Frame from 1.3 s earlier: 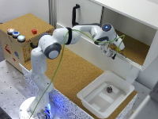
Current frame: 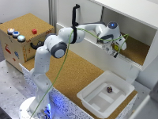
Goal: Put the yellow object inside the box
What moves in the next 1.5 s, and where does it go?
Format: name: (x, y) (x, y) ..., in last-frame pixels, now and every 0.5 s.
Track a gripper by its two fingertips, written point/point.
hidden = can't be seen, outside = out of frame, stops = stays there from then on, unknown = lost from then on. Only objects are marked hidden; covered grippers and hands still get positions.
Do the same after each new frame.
yellow cube: (117, 48) (115, 50) (114, 54) (110, 66)
gripper: (119, 46)/(117, 44) (118, 47)/(116, 45) (117, 53)/(114, 51) (114, 64)/(111, 62)

